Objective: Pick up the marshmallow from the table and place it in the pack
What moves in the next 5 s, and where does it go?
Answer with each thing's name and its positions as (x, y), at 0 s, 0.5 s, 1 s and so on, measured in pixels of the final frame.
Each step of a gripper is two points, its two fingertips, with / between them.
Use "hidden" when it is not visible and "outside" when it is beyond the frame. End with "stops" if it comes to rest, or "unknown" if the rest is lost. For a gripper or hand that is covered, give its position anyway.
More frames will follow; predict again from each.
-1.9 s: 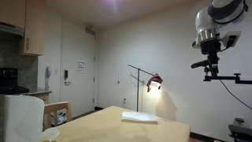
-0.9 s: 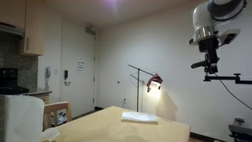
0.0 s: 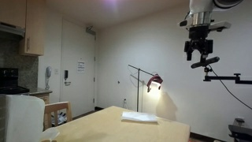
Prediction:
gripper: (189, 61)/(201, 63) (185, 59)/(199, 62) (171, 53)/(188, 57) (160, 42)/(177, 50) (151, 35)/(166, 47) (151, 40)/(170, 50) (149, 41)/(170, 49) (133, 37)/(155, 43) (124, 52)/(145, 54) (124, 56)/(145, 57) (117, 68)/(138, 68)

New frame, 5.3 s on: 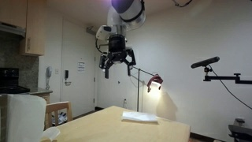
gripper: (107, 78)/(128, 76) (96, 89)/(115, 88) (88, 98)/(106, 98) (88, 99)/(105, 99) (86, 113)/(105, 112) (82, 130)/(102, 130) (83, 140)/(102, 138) (84, 140)/(103, 138) outside outside outside

